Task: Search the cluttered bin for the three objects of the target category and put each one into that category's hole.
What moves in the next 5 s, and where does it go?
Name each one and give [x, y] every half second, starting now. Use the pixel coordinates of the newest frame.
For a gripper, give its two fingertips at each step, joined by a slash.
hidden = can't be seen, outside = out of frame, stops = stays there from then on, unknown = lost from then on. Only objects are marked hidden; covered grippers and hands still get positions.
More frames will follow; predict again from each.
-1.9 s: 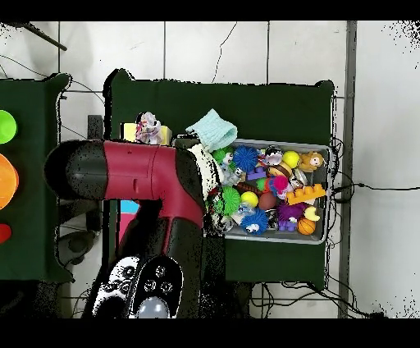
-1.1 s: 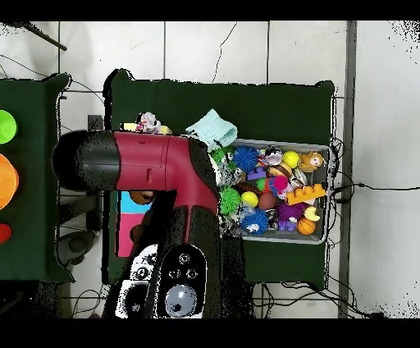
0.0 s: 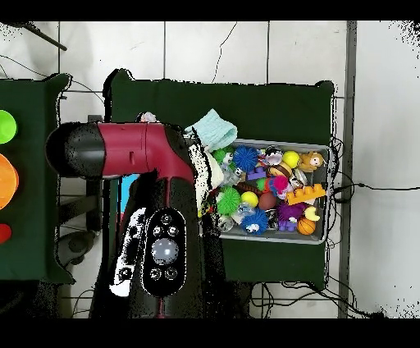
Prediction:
gripper: [132, 142]/[132, 142] [134, 129]/[134, 129] [145, 126]/[145, 126] [152, 126]/[152, 126] [152, 126]/[152, 126] [147, 126]/[147, 126] [147, 121]/[147, 121] [147, 116]/[147, 116] [145, 115]/[145, 115] [143, 126]/[143, 126] [142, 131]/[142, 131]

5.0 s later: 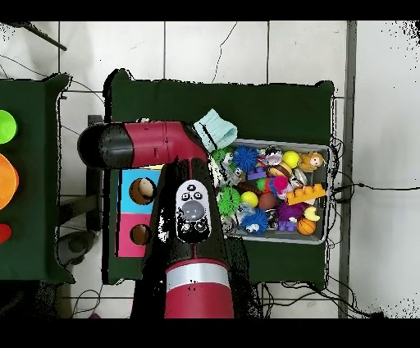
small floral patterned cloth: [146, 133] [146, 133] [146, 133] [147, 134] [147, 135] [144, 137] [143, 140] [144, 144] [144, 146] hidden hidden
gripper: [142, 131]/[142, 131] [142, 129]/[142, 129] [143, 128]/[143, 128] [149, 130]/[149, 130] [148, 130]/[148, 130] [142, 133]/[142, 133] [140, 140]/[140, 140] [143, 148]/[143, 148] [144, 150]/[144, 150] [139, 158]/[139, 158] [130, 172]/[130, 172]

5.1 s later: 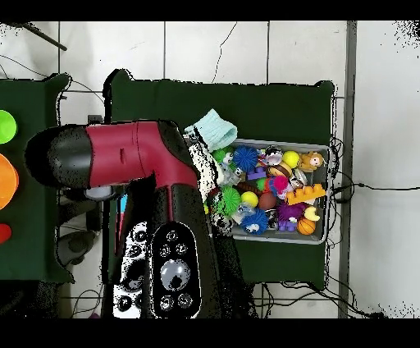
gripper: [129, 170]/[129, 170] [127, 156]/[127, 156] [127, 139]/[127, 139] [128, 137]/[128, 137] [131, 136]/[131, 136] [137, 137]/[137, 137] [141, 140]/[141, 140] [140, 143]/[140, 143] [140, 139]/[140, 139] [144, 138]/[144, 138] [147, 140]/[147, 140]

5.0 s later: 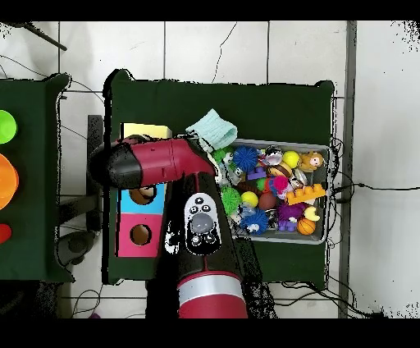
gripper: [147, 140]/[147, 140] [140, 148]/[140, 148] [139, 146]/[139, 146] [141, 142]/[141, 142] [148, 144]/[148, 144] [148, 145]/[148, 145] [144, 141]/[144, 141] [143, 135]/[143, 135] [148, 141]/[148, 141] [149, 152]/[149, 152] [146, 154]/[146, 154]

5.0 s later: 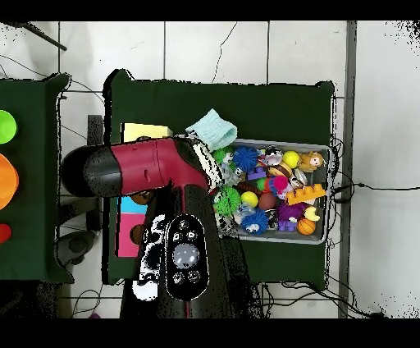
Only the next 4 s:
gripper: [146, 154]/[146, 154] [147, 142]/[147, 142] [182, 130]/[182, 130] [202, 138]/[202, 138] [196, 143]/[196, 143] [180, 145]/[195, 146] [184, 143]/[199, 144] [197, 140]/[211, 141] [210, 138]/[225, 139]

